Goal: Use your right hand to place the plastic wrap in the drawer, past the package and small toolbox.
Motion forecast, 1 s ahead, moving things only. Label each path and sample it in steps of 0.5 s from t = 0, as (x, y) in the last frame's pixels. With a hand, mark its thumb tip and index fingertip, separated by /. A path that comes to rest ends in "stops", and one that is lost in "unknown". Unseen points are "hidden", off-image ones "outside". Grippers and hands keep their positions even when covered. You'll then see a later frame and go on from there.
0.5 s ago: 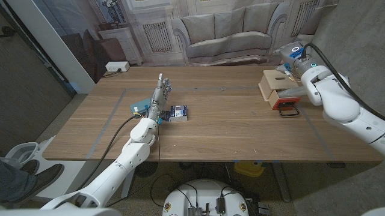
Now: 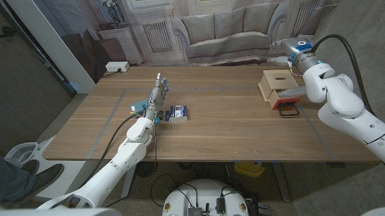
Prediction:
right robot hand: (268, 60)/(270, 46) (262, 54)/(266, 41) (259, 52)/(263, 41)

